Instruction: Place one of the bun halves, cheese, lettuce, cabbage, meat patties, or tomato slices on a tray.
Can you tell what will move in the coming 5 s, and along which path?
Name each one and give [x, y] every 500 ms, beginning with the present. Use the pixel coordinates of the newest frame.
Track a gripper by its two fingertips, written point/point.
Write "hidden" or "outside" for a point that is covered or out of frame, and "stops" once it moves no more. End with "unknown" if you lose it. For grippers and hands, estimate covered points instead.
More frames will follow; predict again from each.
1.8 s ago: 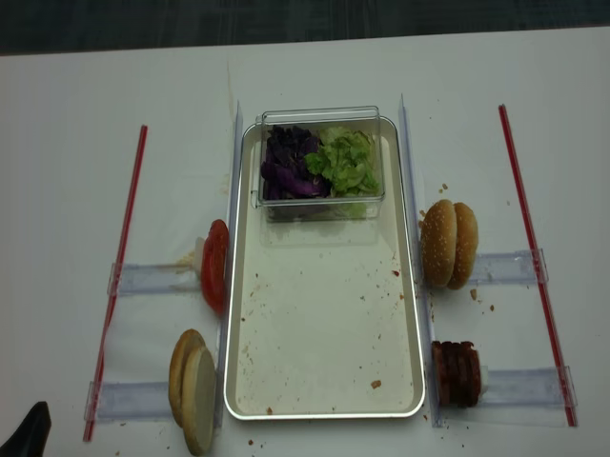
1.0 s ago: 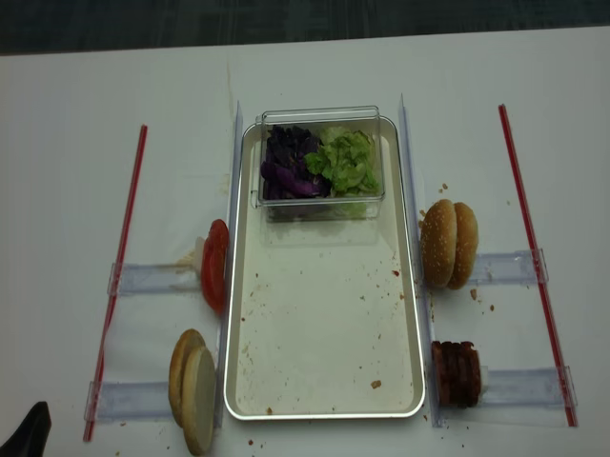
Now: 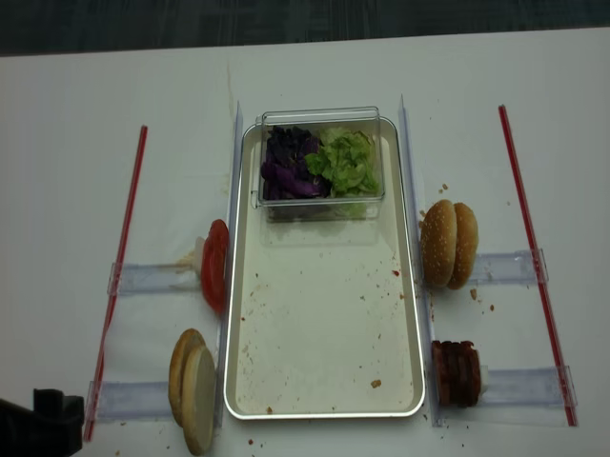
robot's left gripper: outside/[46, 382] [18, 413]/[77, 402] [6, 387]/[67, 374] [18, 372]/[77, 356] [104, 372]/[161, 367] [161, 386]/[220, 386] [189, 367]/[247, 366] [198, 370]/[255, 372] [194, 358]/[241, 362] [195, 362]/[230, 365] [193, 372]/[228, 375]

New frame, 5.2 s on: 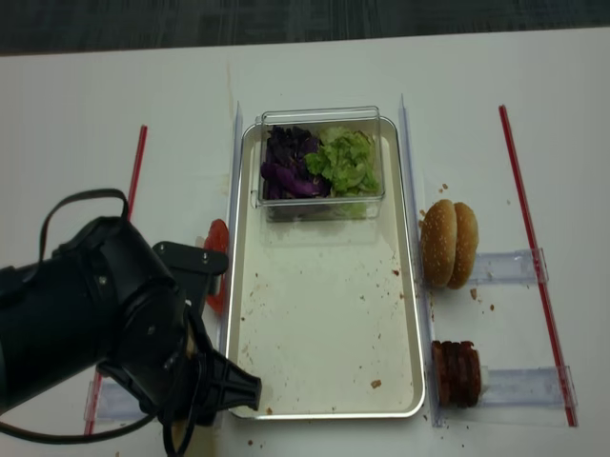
plain bun half: [199, 407] [199, 407] [199, 410] [202, 414] [212, 402] [235, 356] [287, 296] [316, 275] [323, 289] [328, 290] [325, 301]
robot's left gripper: [196, 376]/[226, 379] [193, 384]/[214, 387] [198, 386]/[208, 387] [204, 376]/[211, 377] [213, 330]/[221, 331] [226, 283]/[234, 283] [300, 214]/[307, 214] [333, 208]/[340, 207] [354, 237]/[360, 236] [356, 224]/[362, 223] [359, 242]/[364, 241]

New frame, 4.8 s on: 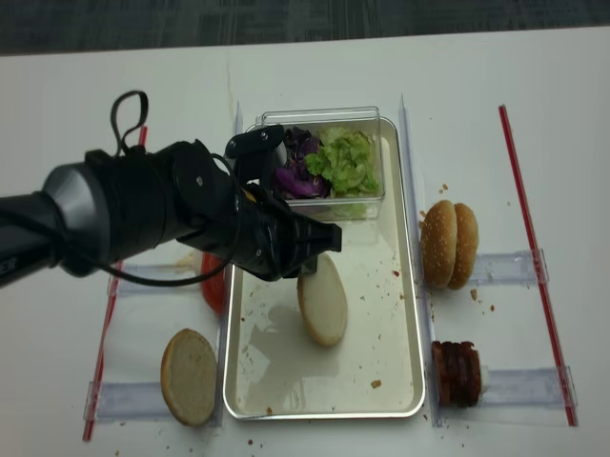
plain bun half: [322, 299] [329, 304] [326, 305] [324, 316] stops
robot's left gripper: [350, 237]/[356, 236] [359, 240]/[365, 240] [356, 241]/[366, 240] [324, 241]/[369, 234] [323, 238]/[373, 232] [316, 186]/[369, 181] [247, 214]/[303, 221] [178, 238]/[236, 251] [71, 234]/[129, 229] [30, 244]/[89, 234] [8, 313]/[70, 304]

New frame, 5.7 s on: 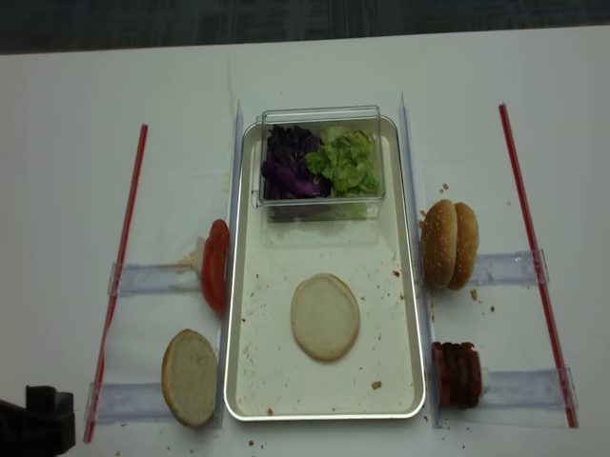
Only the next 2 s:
robot's left gripper: outside/[37, 379] outside/[2, 378] outside stops

